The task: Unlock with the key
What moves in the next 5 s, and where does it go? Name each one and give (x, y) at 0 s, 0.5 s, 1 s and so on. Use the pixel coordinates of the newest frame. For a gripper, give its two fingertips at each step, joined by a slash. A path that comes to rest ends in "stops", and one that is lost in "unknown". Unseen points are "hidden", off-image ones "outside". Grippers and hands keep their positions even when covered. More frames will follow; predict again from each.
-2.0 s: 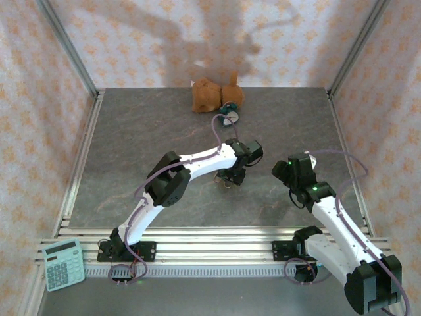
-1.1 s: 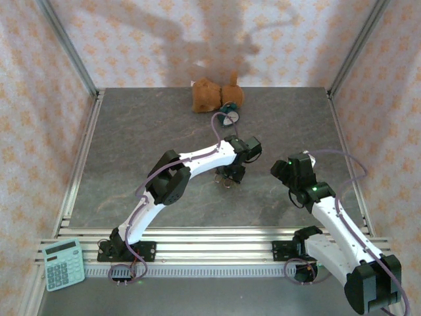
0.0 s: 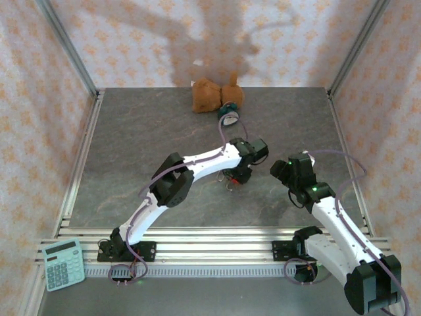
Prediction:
red padlock with long shackle: (235, 180) (239, 188) (236, 186) hidden hidden (236, 163) (232, 161) (233, 162) stops
robot's left gripper: (233, 175)/(239, 179) (236, 182)/(245, 189) (231, 184)/(240, 191) (232, 185)/(238, 190) (232, 171)/(236, 177) (227, 166)/(227, 172) (229, 159)/(229, 163) (229, 159)/(229, 163) (230, 162)/(229, 166) (229, 163)/(229, 166) (233, 160)/(233, 164)
robot's right gripper: (277, 167)/(292, 177) (280, 168)/(295, 177) (281, 165)/(297, 175) (282, 165)/(298, 174) (282, 155)/(297, 164) (269, 153)/(282, 160) (252, 158)/(262, 163) (245, 168)/(257, 172) (246, 163)/(258, 167) (245, 155)/(253, 164) (239, 157)/(243, 165)

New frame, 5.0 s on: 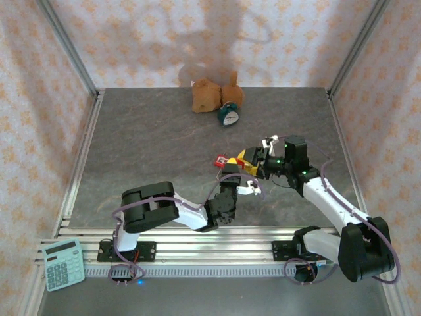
red padlock with long shackle: (236, 163) (235, 162) (235, 161) (236, 157) (236, 152) (236, 155) (235, 160) (233, 163) (234, 163) stops
robot's left gripper: (233, 160)/(233, 164) (232, 159)/(233, 163) (233, 157)/(234, 163) (230, 158)/(230, 167) (206, 151)/(215, 160) (199, 137)/(210, 147) (216, 153)/(223, 169) (220, 161)/(221, 165) (218, 162)/(218, 162) (217, 160)/(217, 161) (213, 150)/(220, 168)
robot's right gripper: (239, 157)/(243, 165) (240, 158)/(242, 164) (240, 158)/(242, 162) (244, 154)/(246, 158) (245, 150)/(246, 154) (245, 152)/(247, 156) (242, 159)/(244, 162) (242, 160)/(244, 163) (242, 161)/(245, 164) (245, 159)/(247, 162) (246, 159)/(248, 163)

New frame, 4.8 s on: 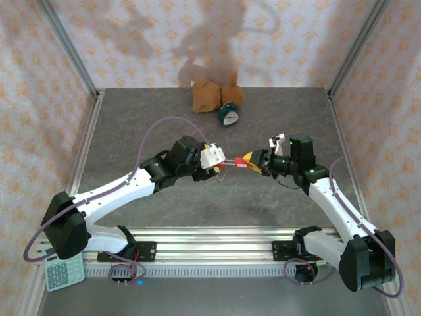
red padlock with long shackle: (237, 163) (237, 165) (238, 165) hidden hidden (240, 159) (245, 160) (248, 160) (247, 159) (249, 156) (249, 153)
robot's left gripper: (210, 151)/(217, 167) (231, 151)/(235, 171) (235, 158)/(237, 172) (235, 164)/(237, 172) (235, 163)/(236, 168) (236, 158)/(237, 161) (246, 158)/(246, 160) (249, 159)/(249, 160) (249, 156)/(250, 162) (232, 158)/(235, 167) (221, 142)/(233, 159)
robot's right gripper: (246, 159)/(248, 162) (244, 163)/(246, 166) (243, 164)/(246, 167) (243, 164)/(245, 167) (241, 161)/(247, 168) (252, 155)/(257, 166) (253, 155)/(256, 165) (255, 156)/(256, 161) (256, 155)/(257, 158) (259, 152)/(260, 155) (258, 148)/(260, 150)

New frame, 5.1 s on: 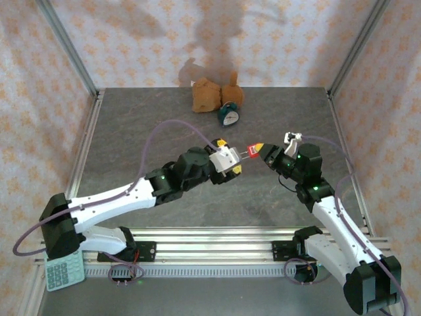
red padlock with long shackle: (248, 152) (246, 155) (243, 158) (243, 158) (243, 159) (243, 159) hidden hidden hidden hidden hidden
robot's left gripper: (227, 145)/(238, 164) (231, 150)/(239, 161) (225, 128)/(237, 137) (225, 136)/(236, 145) (224, 144)/(234, 153) (220, 135)/(234, 151) (242, 150)/(252, 170) (247, 153)/(252, 163) (247, 153)/(251, 162) (238, 159)/(243, 167) (234, 164)/(239, 172)
robot's right gripper: (258, 147)/(259, 149) (258, 148)/(259, 149) (252, 151)/(254, 152) (252, 152)/(254, 153) (251, 153)/(253, 154) (252, 152)/(254, 154) (252, 154)/(253, 155) (251, 155)/(252, 156) (250, 154)/(254, 157) (260, 152)/(268, 158) (265, 152)/(273, 159)

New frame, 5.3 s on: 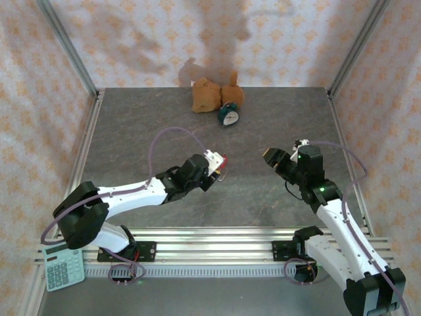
red padlock with long shackle: (216, 171) (214, 175) (212, 176) (208, 176) (205, 176) (203, 177) stops
robot's left gripper: (211, 165)/(217, 171) (209, 171)/(216, 176) (208, 174)/(215, 178) (206, 173)/(213, 177) (201, 171)/(208, 174) (198, 169)/(207, 173) (188, 161)/(209, 170) (159, 133)/(187, 139) (138, 165)/(163, 169) (121, 162)/(145, 159) (117, 145)/(140, 140)
robot's right gripper: (266, 153)/(275, 161) (263, 153)/(271, 161) (263, 153)/(271, 161) (262, 154)/(270, 161) (262, 154)/(270, 161) (263, 153)/(270, 161) (263, 153)/(272, 161) (266, 136)/(282, 146) (269, 133)/(286, 140) (276, 148)/(297, 153) (284, 158)/(307, 165)

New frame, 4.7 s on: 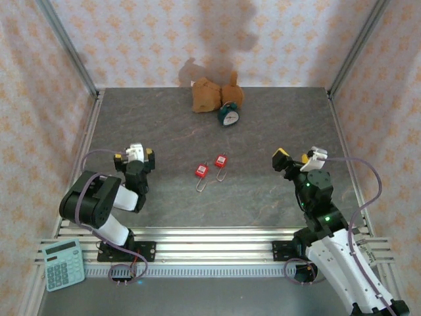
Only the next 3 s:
robot's left gripper: (121, 153)/(145, 150) (118, 147)/(141, 142) stops
robot's right gripper: (280, 150)/(302, 156) (287, 155)/(311, 162) (282, 156)/(306, 160) (284, 140)/(306, 144) (285, 143)/(307, 149) stops

